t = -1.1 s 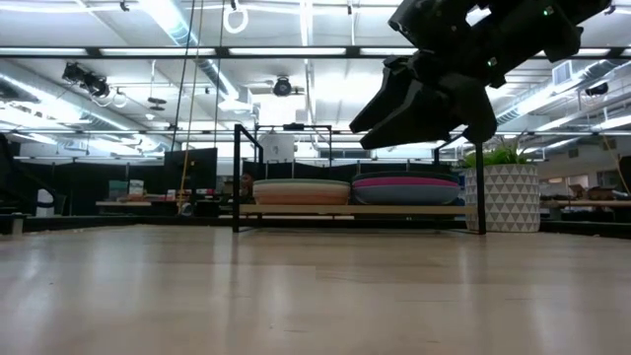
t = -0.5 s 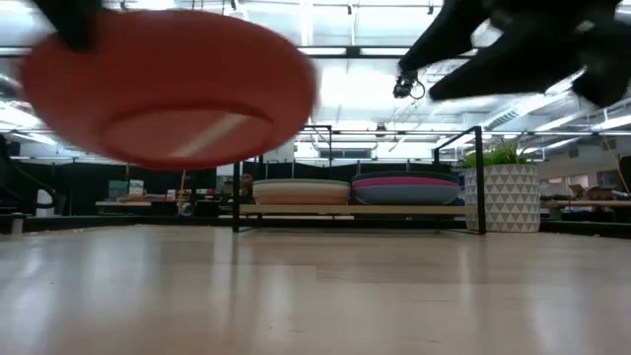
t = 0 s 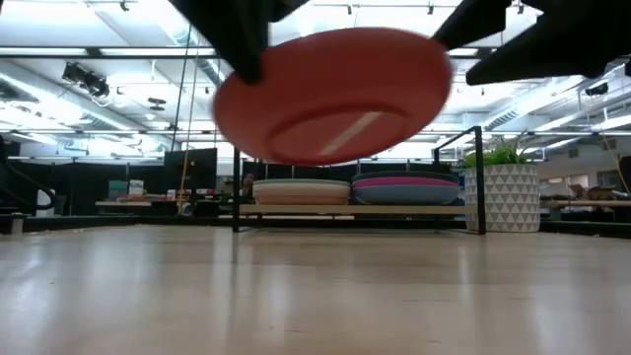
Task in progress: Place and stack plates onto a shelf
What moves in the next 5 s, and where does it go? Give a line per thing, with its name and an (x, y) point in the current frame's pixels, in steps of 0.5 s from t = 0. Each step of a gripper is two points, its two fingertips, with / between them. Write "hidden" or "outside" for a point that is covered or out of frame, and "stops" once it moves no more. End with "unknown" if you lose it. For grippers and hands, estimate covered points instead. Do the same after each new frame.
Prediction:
red plate: (332, 97) (396, 71) (405, 86) (395, 112) (399, 147) (404, 165) (404, 176) stops
robot's left gripper: (259, 84)/(257, 84) (316, 65)/(314, 65) (332, 19)/(321, 16) (306, 46)/(297, 50) (246, 42)/(236, 42) (215, 48)/(206, 42) (221, 34)/(223, 27) (207, 36)/(206, 27) (188, 47)/(186, 39) (170, 55)/(168, 54) (171, 54)/(171, 54)
robot's right gripper: (466, 79)/(430, 52) (465, 103)/(442, 80) (469, 118)/(460, 110) (418, 134)/(415, 127) (411, 160)/(410, 155) (414, 179)/(411, 170) (401, 149)/(398, 135) (419, 102)/(418, 100) (458, 91)/(455, 96) (486, 79)/(474, 87) (498, 77)/(488, 87)

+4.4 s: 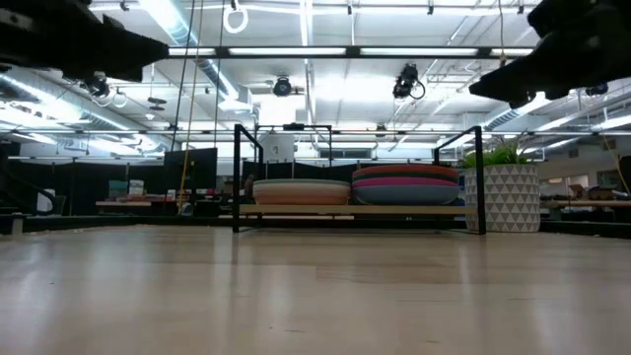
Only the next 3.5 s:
robot's left gripper: (169, 48)/(163, 45) (173, 59)/(173, 59) (170, 43)/(169, 42) stops
robot's right gripper: (478, 83)/(469, 91) (497, 74)/(487, 82) stops

